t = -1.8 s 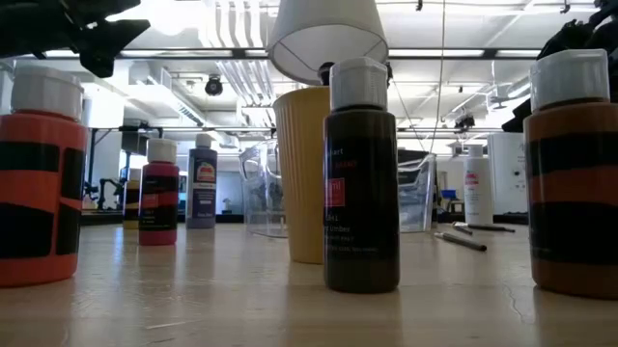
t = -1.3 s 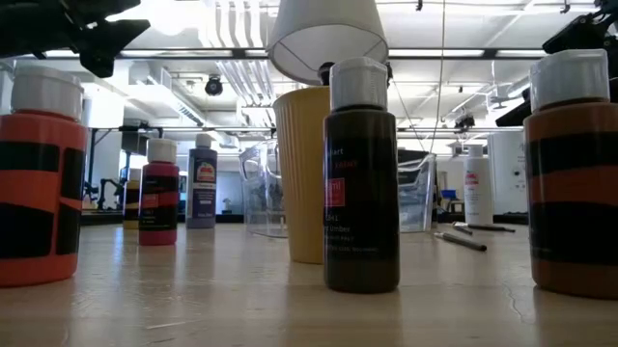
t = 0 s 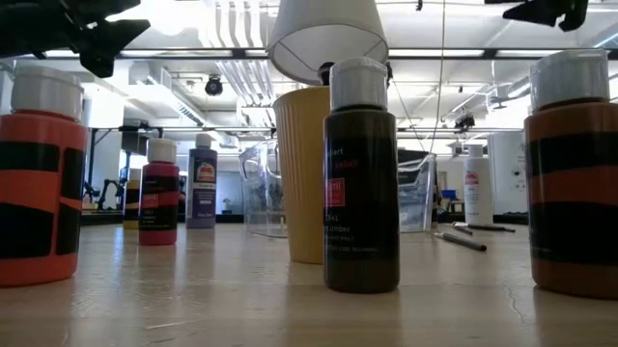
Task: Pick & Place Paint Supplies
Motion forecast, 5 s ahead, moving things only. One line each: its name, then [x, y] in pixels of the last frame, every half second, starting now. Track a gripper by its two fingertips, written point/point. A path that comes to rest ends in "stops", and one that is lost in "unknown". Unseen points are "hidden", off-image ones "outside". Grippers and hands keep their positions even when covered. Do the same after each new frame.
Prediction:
robot's right gripper: outside/[500, 13] [462, 3]/[488, 6] [449, 46]/[470, 51] [454, 98]/[475, 102] [456, 130]/[482, 130] [455, 141]/[480, 139] [459, 153]/[486, 150] [462, 154]/[483, 151] [462, 162]/[478, 159] [469, 156]/[479, 154] [468, 154]/[477, 153]

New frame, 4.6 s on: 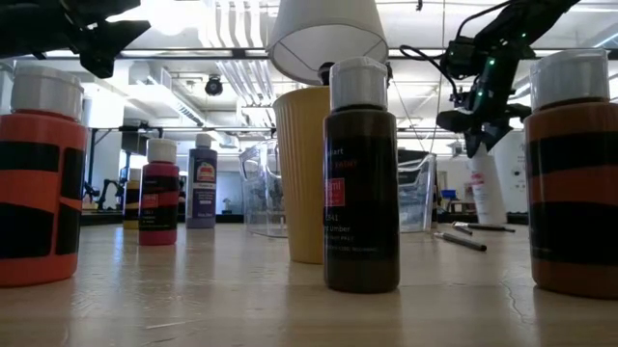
white paint bottle: [487, 185] [484, 182] [484, 179] [467, 143] [450, 107] [411, 90] [394, 91] hidden hidden hidden hidden
robot's right gripper: [469, 155]/[479, 154] [468, 154]/[477, 153] [468, 148]/[477, 147] [463, 109]/[471, 111] [450, 68]/[456, 74] [413, 37]/[416, 47] [378, 67]/[382, 75] [357, 101]/[362, 107] [355, 135]/[361, 138] [352, 142]/[359, 144] [351, 141]/[360, 145]

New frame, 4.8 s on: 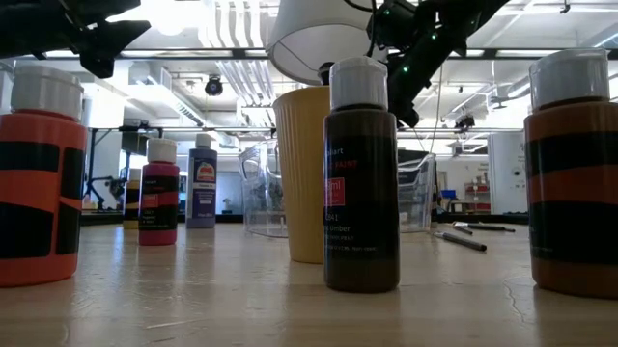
robot's right gripper: [352, 141]/[359, 144] [351, 128]/[362, 134] [411, 110]/[423, 117] [456, 123]/[473, 123] [461, 158]/[480, 158] [466, 192]/[483, 191] [472, 218]/[487, 217] [472, 218]/[483, 218] [470, 219]/[484, 219] [470, 220]/[479, 220] [471, 221]/[485, 221]

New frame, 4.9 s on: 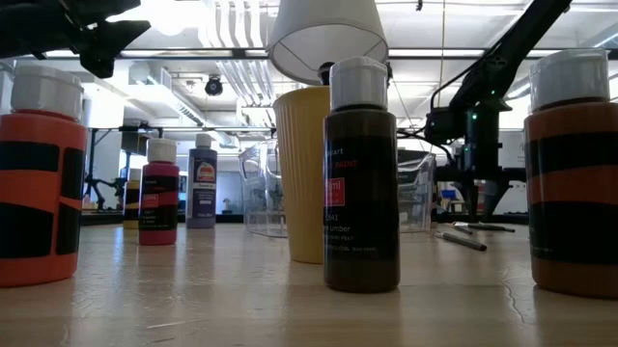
black paintbrush with orange bristles: [491, 228] [491, 228] [491, 228] [499, 227] [502, 219] [488, 163] [478, 109] [452, 53] [409, 24] [351, 10] [324, 30]
robot's right gripper: [472, 220]/[484, 220] [469, 225]/[488, 225] [478, 225]/[482, 225] [481, 225]/[481, 225] [477, 213]/[477, 213] [466, 153]/[466, 153] [455, 83]/[456, 83] [426, 21]/[426, 21] outside outside outside

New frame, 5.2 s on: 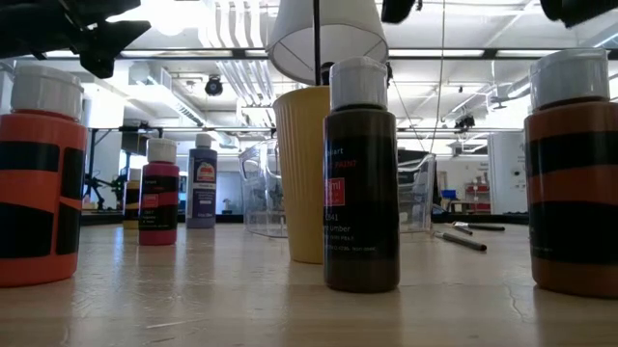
black paintbrush with orange bristles: [317, 40] [311, 67] [317, 93] [330, 109] [335, 114] [337, 114] [338, 114] [332, 115] [308, 112] stops
yellow ribbed cup: [326, 173] [326, 173] [326, 173] [326, 173] [333, 173] [345, 173] [352, 173] stops
robot's right gripper: outside [294, 10]/[294, 10] [305, 52]/[305, 52] [313, 68]/[313, 68] [326, 69]/[326, 69] [320, 58]/[320, 58] [318, 71]/[318, 71] [317, 72]/[319, 78] [338, 28]/[340, 52] [440, 80]/[448, 93] [453, 128]/[465, 133]

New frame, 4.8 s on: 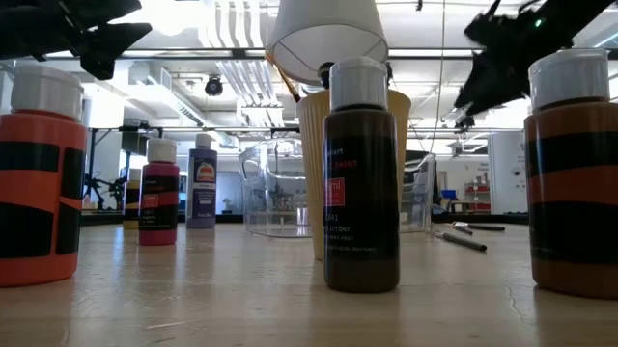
small paint bottle with black label: [415, 202] [415, 202] [415, 202] [415, 202] [415, 202] [415, 201] [418, 184] [421, 133] [409, 111] hidden hidden
robot's right gripper: [454, 109]/[465, 116] [447, 143]/[460, 147] [428, 161]/[441, 163] [415, 174]/[431, 176] [413, 186]/[425, 186] [415, 181]/[422, 182] [415, 166]/[422, 167] [423, 105]/[429, 109] [410, 81]/[413, 88] [384, 126]/[389, 131] [383, 162]/[389, 165]

